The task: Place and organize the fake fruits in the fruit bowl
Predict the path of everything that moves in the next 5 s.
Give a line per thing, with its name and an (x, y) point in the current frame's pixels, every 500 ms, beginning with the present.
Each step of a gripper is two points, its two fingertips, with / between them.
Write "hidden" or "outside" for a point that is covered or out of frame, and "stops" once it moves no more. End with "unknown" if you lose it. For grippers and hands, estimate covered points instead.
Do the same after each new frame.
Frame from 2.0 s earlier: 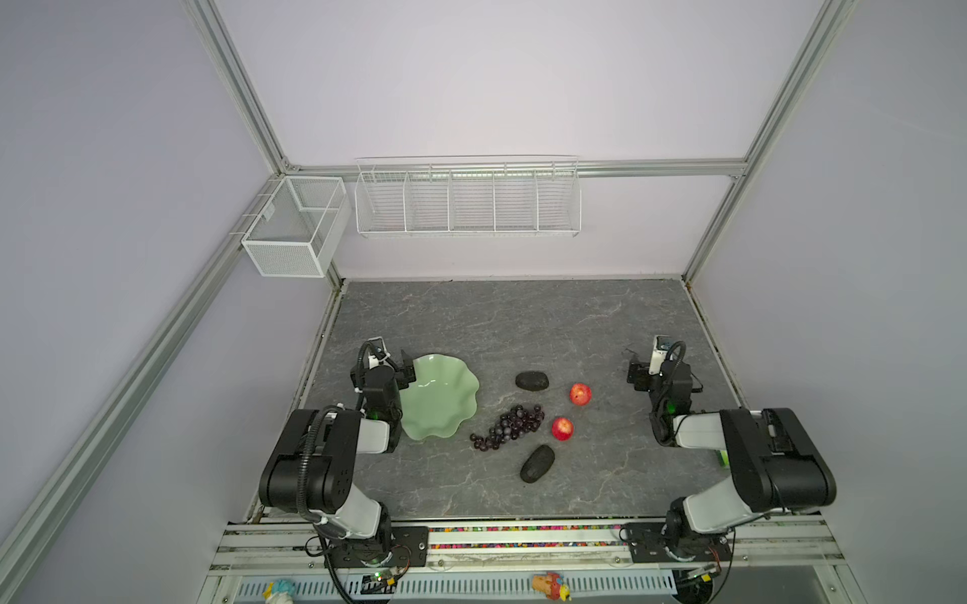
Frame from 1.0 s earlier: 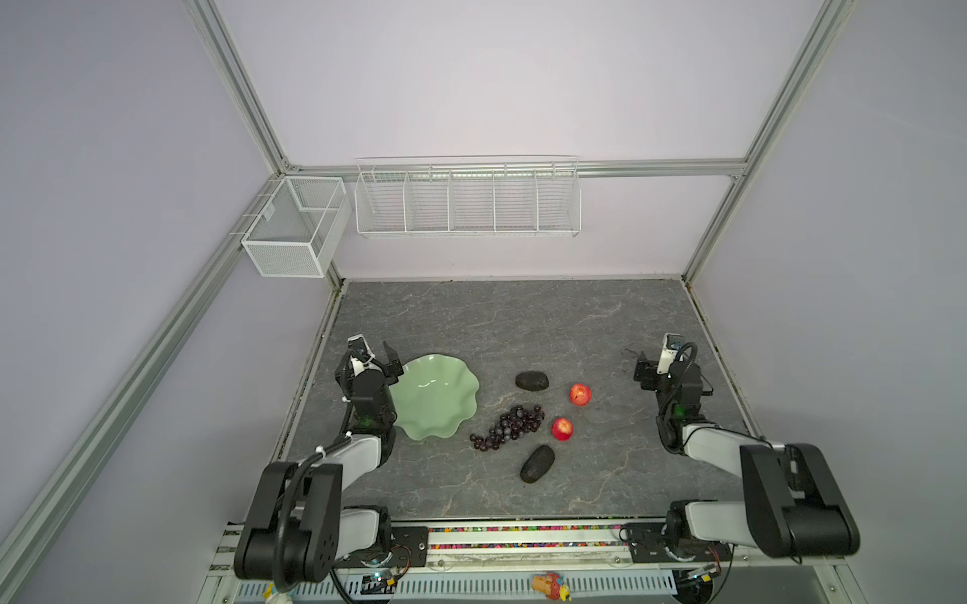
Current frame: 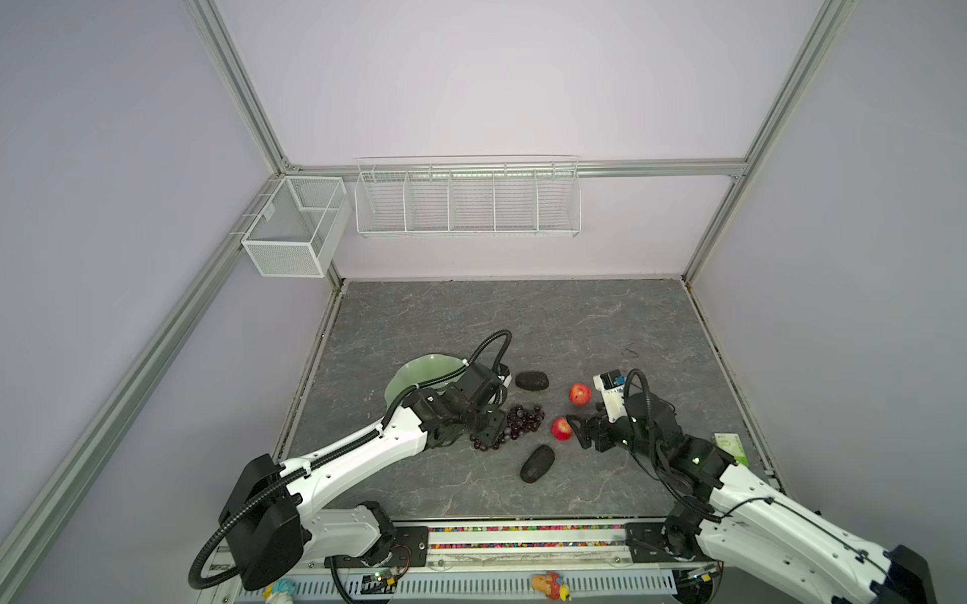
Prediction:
dark purple grape bunch: (509, 426) (509, 426) (509, 426) (509, 426) (498, 418) (460, 398) (428, 390) (433, 402) stops
robot's left gripper: (488, 415)/(504, 425) (490, 426)/(502, 434) (494, 426)/(504, 432) (499, 428)/(504, 431) (503, 410)/(506, 412) (461, 368)/(464, 369) (424, 372)/(426, 373) (428, 386)/(440, 385) (464, 376)/(480, 377) (517, 369)/(538, 379) (522, 370)/(545, 390)
robot's right gripper: (568, 415)/(594, 404) (570, 417)/(597, 406) (569, 419)/(596, 409) (569, 419)/(596, 408) (566, 415)/(593, 404) (539, 402)/(564, 387) (515, 412)/(537, 395) (511, 413)/(533, 395) (524, 408)/(548, 391) (569, 409)/(596, 400) (570, 413)/(598, 404)

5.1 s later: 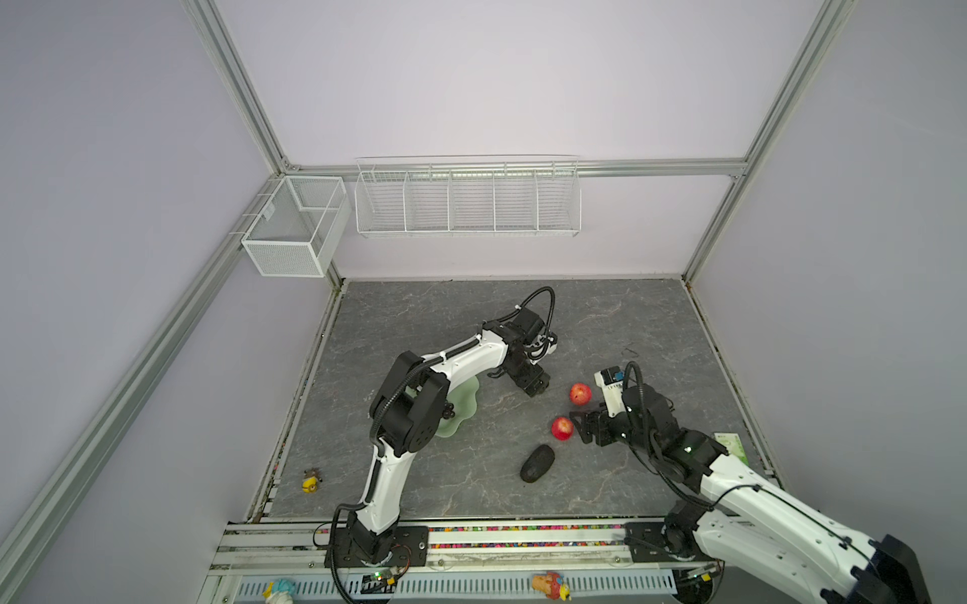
dark avocado: (532, 381) (532, 381) (517, 371) (462, 380) (458, 389) (457, 391) (456, 393) (456, 393) (456, 393) (456, 393) hidden
dark avocado: (536, 464) (536, 464) (536, 464) (536, 464) (536, 464) (536, 464) (536, 464) (536, 464) (536, 463) (536, 461) (490, 389)
robot's left gripper: (522, 372)/(544, 392) (529, 379)/(543, 393) (523, 371)/(534, 379) (449, 371)/(465, 373) (446, 387)/(462, 388) (444, 386)/(466, 387) (461, 381)/(484, 384) (517, 437)/(538, 455) (529, 452)/(548, 473) (529, 454)/(542, 468) (471, 370)/(487, 375)
robot's right gripper: (571, 412)/(598, 404) (572, 413)/(600, 404) (561, 413)/(586, 403) (522, 405)/(544, 389) (519, 407)/(540, 390) (520, 406)/(541, 389) (532, 412)/(554, 396) (568, 443)/(593, 432) (575, 447)/(601, 438) (572, 447)/(598, 438) (538, 416)/(563, 403)

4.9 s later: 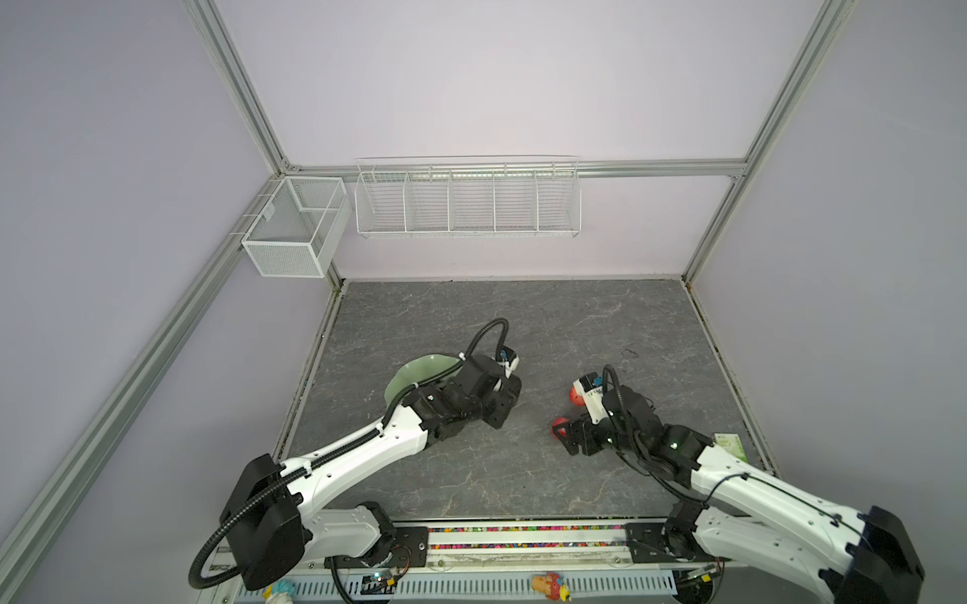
dark avocado: (506, 397) (444, 365) (440, 370) (438, 370) hidden (435, 371) (435, 371) (435, 371) hidden (435, 371) (435, 371)
robot's left gripper: (498, 391)/(513, 400) (436, 361)/(452, 361) (433, 364)/(449, 364) (426, 374)/(449, 374) (445, 364)/(471, 364) (539, 402)/(563, 413) (554, 417)/(577, 430) (552, 421)/(568, 429) (467, 375)/(484, 374) (393, 405)/(411, 399) (395, 406)/(416, 400)
robot's right gripper: (553, 426)/(578, 415) (517, 406)/(539, 392) (515, 409)/(536, 395) (513, 410)/(535, 396) (520, 408)/(542, 393) (576, 437)/(601, 429) (590, 451)/(615, 444) (589, 449)/(615, 443) (543, 418)/(565, 406) (500, 424)/(517, 406) (498, 426)/(515, 407)

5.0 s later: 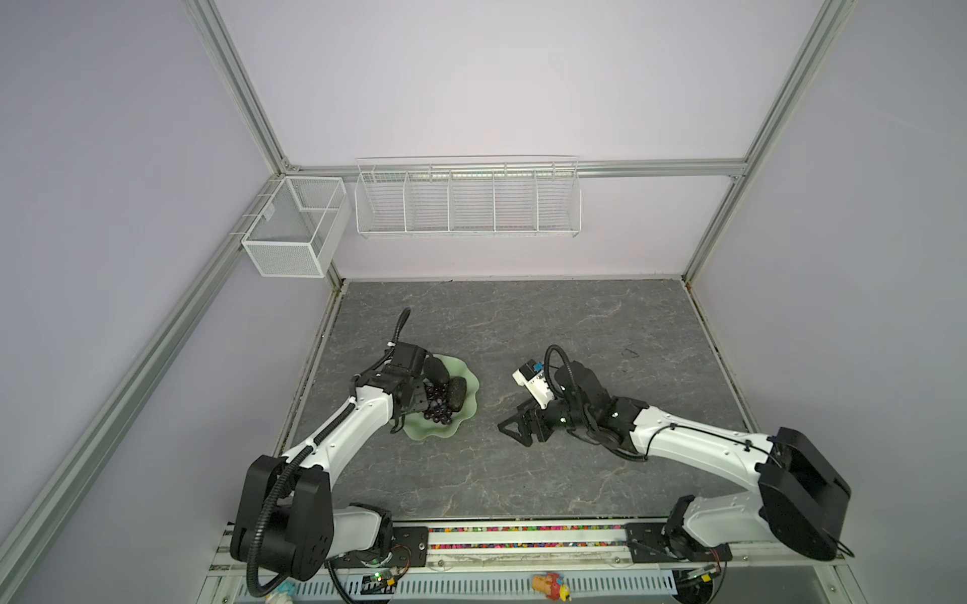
red apple: hidden hidden hidden (580, 394) hidden (569, 383) (482, 353) hidden hidden (403, 388) (403, 388)
robot's left gripper: (395, 406)/(416, 400) (391, 402)/(416, 395) (449, 380)/(476, 382) (558, 371)/(583, 383) (567, 389)/(589, 401) (562, 384)/(577, 390) (464, 364)/(481, 365) (398, 382)/(416, 379) (398, 393)/(416, 389) (397, 387)/(417, 382) (376, 365)/(411, 357)
robot's right gripper: (498, 426)/(515, 407) (499, 424)/(516, 405) (530, 413)/(552, 400) (599, 415)/(626, 416) (598, 425)/(626, 427) (596, 423)/(624, 425) (544, 408)/(566, 397) (492, 420)/(510, 403) (487, 422)/(506, 404) (487, 422)/(506, 404) (519, 401)/(541, 384)

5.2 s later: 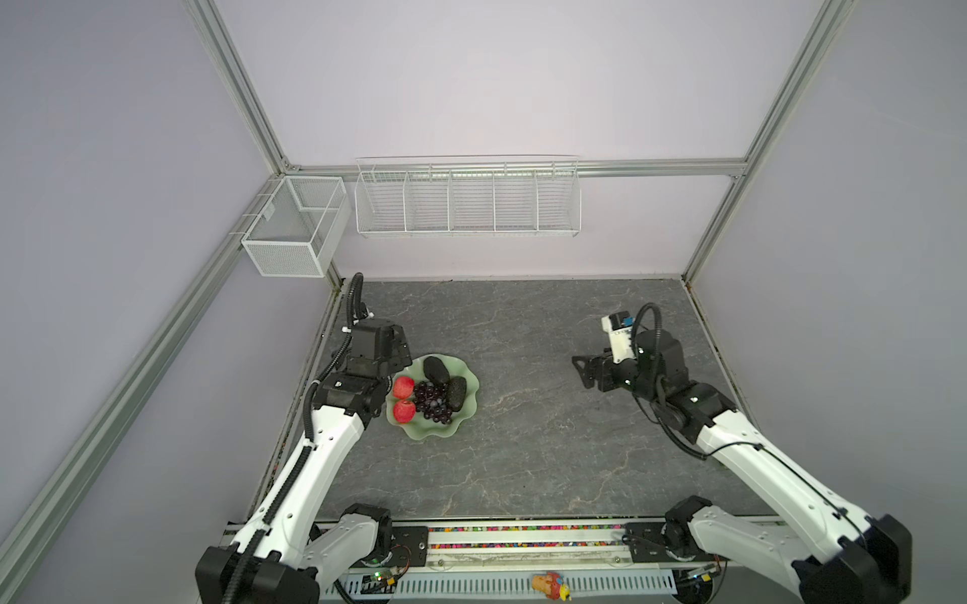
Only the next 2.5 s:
robot's left gripper: (351, 354)/(394, 342) (334, 379)/(373, 363) (352, 366)/(390, 355) (363, 358)/(401, 351) stops
robot's right gripper: (575, 358)/(604, 350) (649, 367)/(684, 376) (637, 363)/(670, 367) (635, 354)/(668, 356) stops

